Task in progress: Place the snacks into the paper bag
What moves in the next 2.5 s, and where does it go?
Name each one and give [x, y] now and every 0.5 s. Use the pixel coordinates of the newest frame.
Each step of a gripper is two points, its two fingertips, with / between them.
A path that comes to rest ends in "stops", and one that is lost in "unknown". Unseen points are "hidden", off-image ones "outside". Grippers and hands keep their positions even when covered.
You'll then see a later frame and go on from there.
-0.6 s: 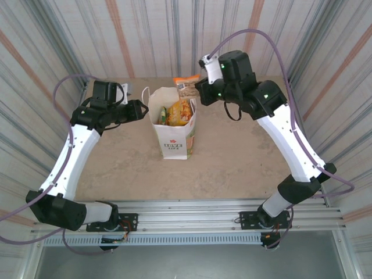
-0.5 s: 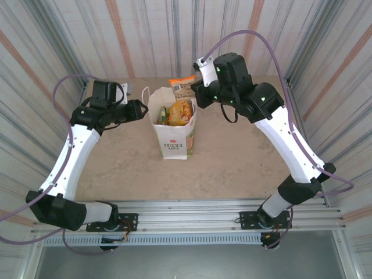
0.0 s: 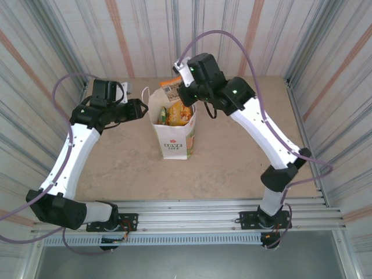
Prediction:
robot's left gripper: [137, 111]/[147, 109] [135, 112]/[146, 109] [111, 119]/[133, 115] [114, 133]/[135, 134] [114, 134]/[134, 135] [111, 130]/[131, 129]
robot's right gripper: [181, 88]/[182, 87] [176, 98]/[186, 91] [221, 101]/[234, 98] [240, 133]/[260, 134] [246, 131]/[265, 132] [246, 129]/[264, 130]

